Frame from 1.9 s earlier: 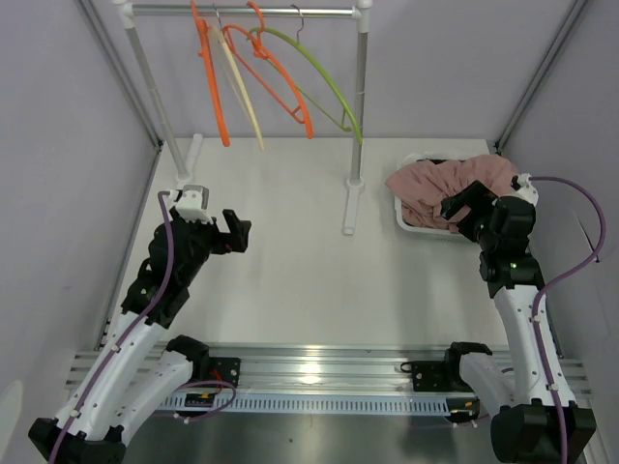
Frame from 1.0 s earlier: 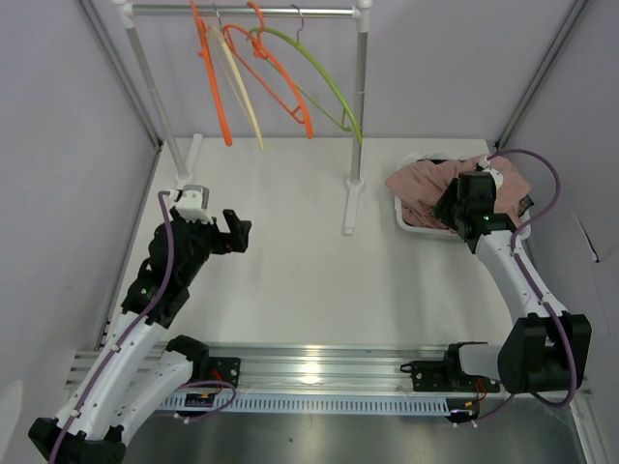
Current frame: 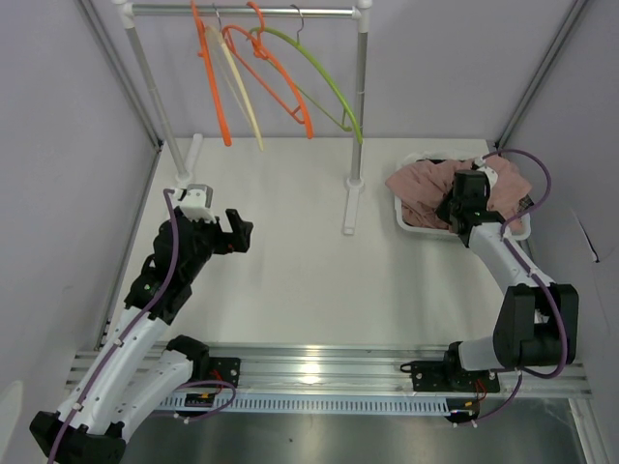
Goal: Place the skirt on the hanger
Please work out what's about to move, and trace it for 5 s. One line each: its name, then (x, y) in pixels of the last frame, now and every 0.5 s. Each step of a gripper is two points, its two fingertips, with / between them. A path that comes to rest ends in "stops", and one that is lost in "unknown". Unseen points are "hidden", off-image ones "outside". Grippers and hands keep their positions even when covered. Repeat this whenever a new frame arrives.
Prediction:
pink skirt: (458, 193) (430, 225) (386, 259) (337, 270) (328, 267) (334, 264) (335, 266) (335, 268) (327, 281) (318, 293) (316, 298)
robot's left gripper: (217, 222)/(250, 223) (219, 221)/(252, 224) (223, 220)/(255, 223) (256, 248)/(277, 249) (262, 251)/(280, 252) (277, 274)/(292, 275) (285, 281)/(295, 280) (296, 284)/(296, 284) (260, 202)/(260, 202) (273, 262)/(273, 262) (275, 280)/(278, 280)
robot's right gripper: (444, 210)/(444, 210) (439, 181)/(439, 181) (348, 212)/(348, 212) (319, 216)/(319, 216) (316, 214)/(316, 214) (323, 216)/(323, 216) (324, 218)/(324, 218) (329, 216)/(329, 216) (343, 195)/(343, 195) (370, 262)/(380, 265) (354, 261)/(374, 265)

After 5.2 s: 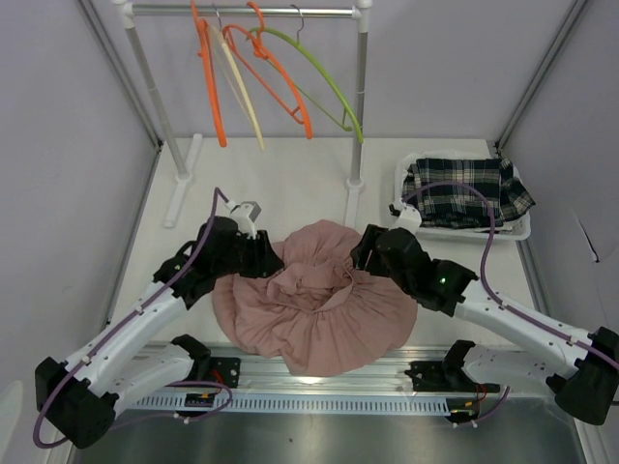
orange plastic hanger: (209, 72) (209, 72) (209, 72) (209, 72) (209, 72) (206, 71) (195, 69) (185, 70) (187, 101) (213, 174) (262, 257)
robot's left gripper: (272, 263)/(282, 264) (250, 213)/(268, 216) (182, 117)/(216, 110) (193, 91)/(229, 85) (198, 93)/(226, 89) (209, 87)/(211, 86) (196, 85)/(197, 84) (186, 77)/(188, 77) (187, 106)/(188, 106) (200, 192)/(201, 192) (239, 271)/(240, 271)
robot's right gripper: (353, 251)/(374, 254) (362, 238)/(384, 241) (360, 226)/(382, 227) (356, 227)/(377, 228) (355, 228)/(375, 228) (357, 229)/(372, 229) (357, 228)/(371, 228) (355, 227)/(369, 227) (356, 227)/(369, 227) (355, 229)/(367, 229) (346, 252)/(358, 250)

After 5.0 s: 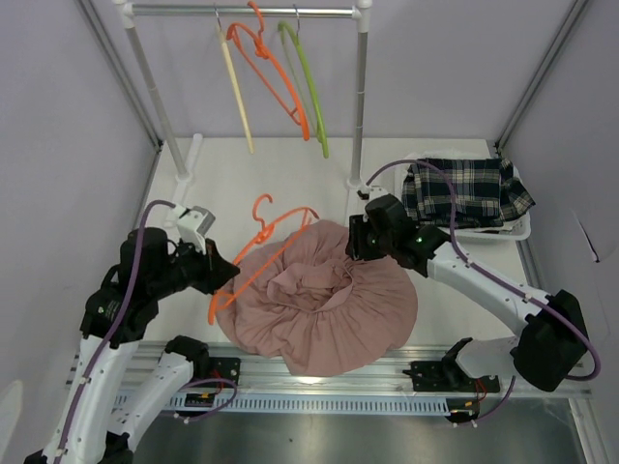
orange plastic hanger: (261, 257) (272, 264) (275, 268) (275, 270) (278, 273) (283, 278) (298, 272) (314, 272) (329, 268) (336, 270) (338, 273)
robot's left gripper: (238, 267)/(238, 268) (243, 275)/(244, 275) (247, 280)/(247, 280) (247, 282)/(248, 283) (250, 286)/(250, 287) (254, 289)/(255, 289) (268, 280)/(268, 280) (285, 284)/(285, 284) (296, 277)/(297, 278) (305, 279)/(305, 280) (307, 282)/(307, 283)
robot's right gripper: (347, 251)/(359, 248) (344, 274)/(355, 271) (351, 268)/(353, 268) (354, 260)/(356, 260) (360, 257)/(361, 257) (362, 253)/(363, 253) (362, 256)/(363, 256) (360, 251)/(361, 251) (355, 255)/(356, 255) (354, 259)/(357, 258) (340, 259)/(357, 253)

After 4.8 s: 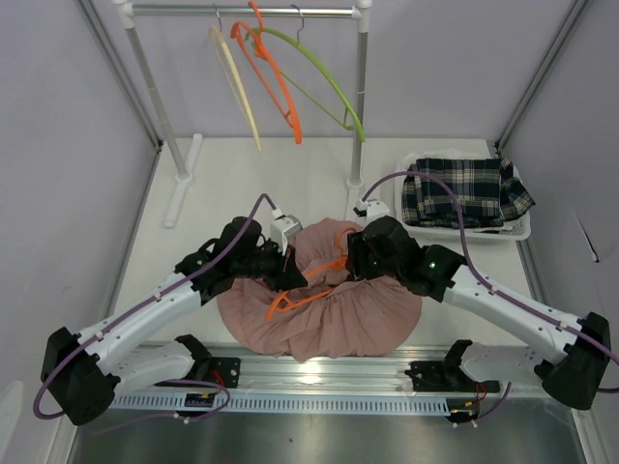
orange plastic hanger: (338, 273) (339, 273) (340, 273) (340, 274) (344, 275) (348, 274) (350, 273) (351, 269) (352, 265) (352, 255) (349, 256)
robot's left gripper: (306, 282)/(307, 283) (309, 283)/(309, 283) (309, 284)/(310, 284) (308, 284)/(309, 284) (299, 275)/(310, 284) (285, 274)/(292, 277) (286, 289)/(295, 292) (291, 289)/(300, 291) (294, 292)/(294, 292) (285, 291)/(285, 291) (280, 285)/(280, 285)
robot's right gripper: (347, 265)/(361, 260) (332, 254)/(350, 248) (333, 256)/(347, 252) (341, 255)/(342, 255) (345, 256)/(345, 256) (349, 256)/(350, 256) (351, 254)/(351, 254) (353, 250)/(354, 250) (355, 248)/(355, 248) (359, 235)/(360, 235) (363, 236)/(363, 236)

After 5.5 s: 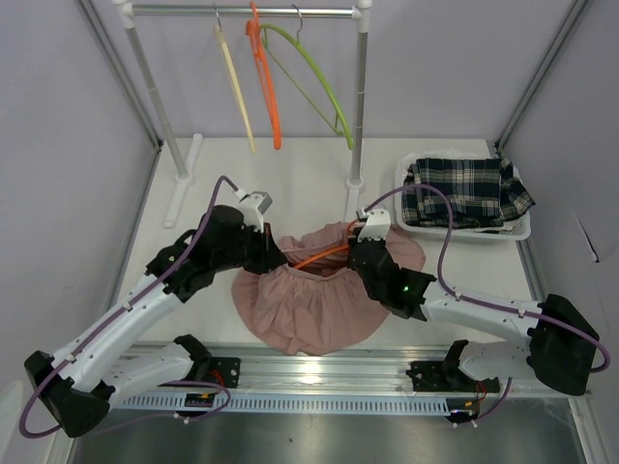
pink skirt: (323, 285) (317, 288) (308, 290) (306, 289) (306, 289) (305, 290) (292, 285) (264, 272) (234, 249) (196, 184) (184, 144)
orange plastic hanger: (346, 257) (332, 256) (318, 260) (321, 254) (323, 250) (321, 249) (299, 244) (254, 231) (212, 206) (183, 127) (170, 86)
robot's left gripper: (286, 259)/(286, 259) (290, 257)/(290, 257) (294, 262)/(294, 262) (285, 242)/(301, 251) (284, 243)/(296, 260) (293, 259)/(303, 273) (287, 263)/(288, 264) (248, 256)/(250, 256) (207, 230)/(209, 230) (182, 145)/(184, 145) (164, 81)/(166, 81)
robot's right gripper: (353, 238)/(354, 238) (338, 233)/(338, 233) (320, 242)/(320, 242) (324, 236)/(325, 236) (326, 233)/(327, 232) (322, 229)/(322, 229) (309, 231)/(327, 224) (313, 215)/(347, 206) (333, 202)/(367, 195) (344, 204)/(376, 198) (336, 205)/(366, 197)

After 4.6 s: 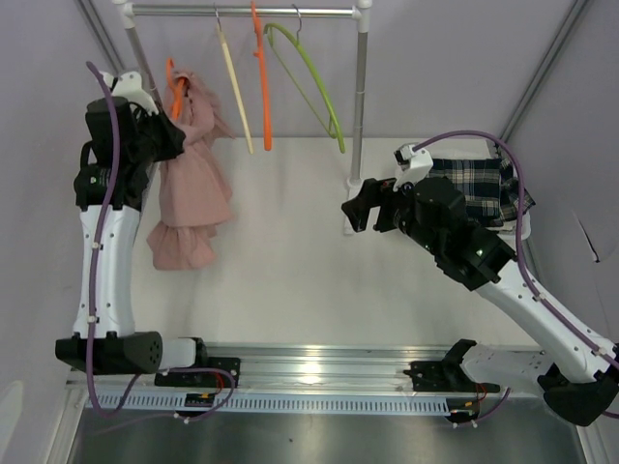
pink skirt: (190, 174) (182, 139) (181, 120) (184, 116) (187, 112) (183, 117) (196, 121) (185, 120) stops
orange plastic hanger: (179, 114) (168, 80) (161, 62) (162, 58) (165, 53) (164, 57) (168, 66) stops
robot's left gripper: (180, 134)/(182, 134) (164, 79)/(166, 79) (166, 78)/(168, 77) (168, 76)/(170, 75) (170, 68)/(171, 67) (169, 69)/(171, 68) (151, 69)/(169, 61) (154, 94)/(176, 88) (184, 148)/(204, 148) (246, 203)/(262, 206) (254, 219)/(269, 223)
robot's right gripper: (343, 205)/(375, 198) (336, 205)/(366, 197) (338, 204)/(367, 196) (338, 203)/(367, 195) (338, 205)/(368, 197) (340, 207)/(369, 199) (341, 207)/(370, 199) (365, 191)/(397, 190) (429, 188)/(457, 199) (424, 203)/(449, 210) (440, 192)/(440, 192)

